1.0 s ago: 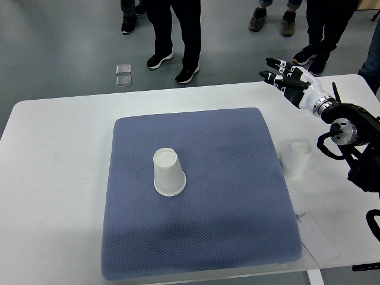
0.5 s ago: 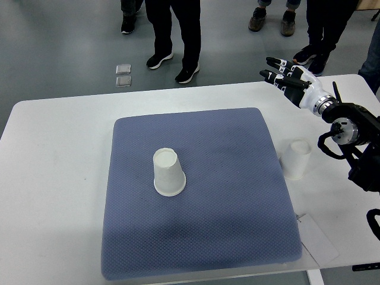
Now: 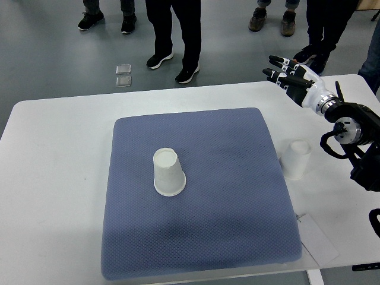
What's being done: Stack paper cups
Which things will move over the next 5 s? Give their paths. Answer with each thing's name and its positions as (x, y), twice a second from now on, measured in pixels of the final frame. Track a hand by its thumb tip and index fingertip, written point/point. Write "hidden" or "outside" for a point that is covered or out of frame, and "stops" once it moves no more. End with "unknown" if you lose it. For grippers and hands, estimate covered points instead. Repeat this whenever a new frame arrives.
white paper cup: (296, 159) (296, 159) (296, 159) (296, 159) (296, 159) (296, 159) (296, 159) (296, 159) (280, 123) (254, 96) (192, 119)
black and white robot hand: (264, 71)/(269, 57) (270, 73)/(274, 52) (270, 77)/(272, 56) (279, 103)/(275, 81) (291, 141)/(277, 116) (297, 160)/(280, 138) (299, 161)/(283, 141) (300, 167)/(283, 148) (283, 130)/(267, 112) (258, 103)/(241, 86) (197, 125)/(175, 110)

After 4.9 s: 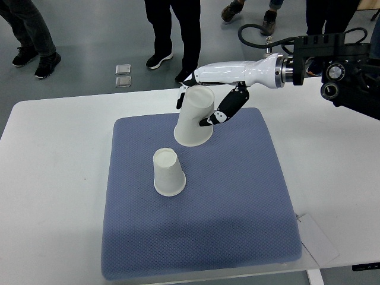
white paper cup: (194, 117) (183, 125) (172, 134) (169, 142) (166, 144) (162, 147) (165, 156) (169, 168) stops
black and white robot hand: (199, 123)/(178, 108) (188, 132)/(166, 117) (176, 140)/(154, 126) (172, 148)/(150, 135) (169, 151)/(148, 138) (164, 154)/(143, 140) (167, 159)/(143, 144) (172, 165)/(144, 148) (203, 88)/(190, 60) (256, 76)/(260, 58) (261, 74)/(268, 64)

